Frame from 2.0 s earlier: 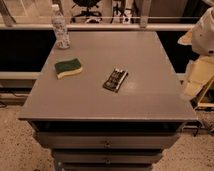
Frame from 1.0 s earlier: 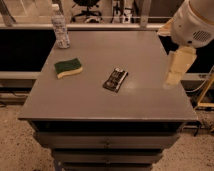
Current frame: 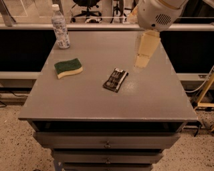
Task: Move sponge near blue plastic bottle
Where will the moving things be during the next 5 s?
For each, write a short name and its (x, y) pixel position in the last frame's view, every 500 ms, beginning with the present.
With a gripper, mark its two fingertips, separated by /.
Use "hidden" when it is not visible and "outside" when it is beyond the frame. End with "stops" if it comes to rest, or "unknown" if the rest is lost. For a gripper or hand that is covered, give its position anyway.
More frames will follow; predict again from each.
robot gripper with yellow fingers: (137, 70)/(128, 20) (123, 69)/(115, 24) (111, 67)/(105, 27) (101, 65)/(98, 29) (90, 64)/(92, 31) (82, 66)/(84, 33) (76, 71)/(76, 38) (71, 76)/(70, 44) (72, 78)/(71, 46) (72, 80)/(72, 52) (71, 78)/(69, 59)

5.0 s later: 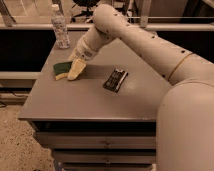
green and yellow sponge: (67, 70) (65, 71) (65, 71) (72, 66) (79, 60) (85, 54) (87, 47) (87, 43) (87, 40) stops
robot gripper with yellow fingers: (71, 78)/(69, 59) (69, 78)/(68, 62) (69, 77)/(68, 62) (76, 72)/(75, 57) (83, 66)/(82, 52) (88, 61)/(88, 47) (90, 54)/(91, 41) (90, 50)/(92, 37) (89, 47)/(93, 35) (87, 46)/(92, 34) (86, 46)/(92, 33)

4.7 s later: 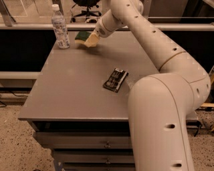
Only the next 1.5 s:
green and yellow sponge: (86, 39) (87, 40) (87, 42) (88, 43)
robot gripper with yellow fingers: (87, 45)/(91, 34) (86, 47)/(92, 32) (86, 49)/(93, 31) (86, 50)/(94, 30)

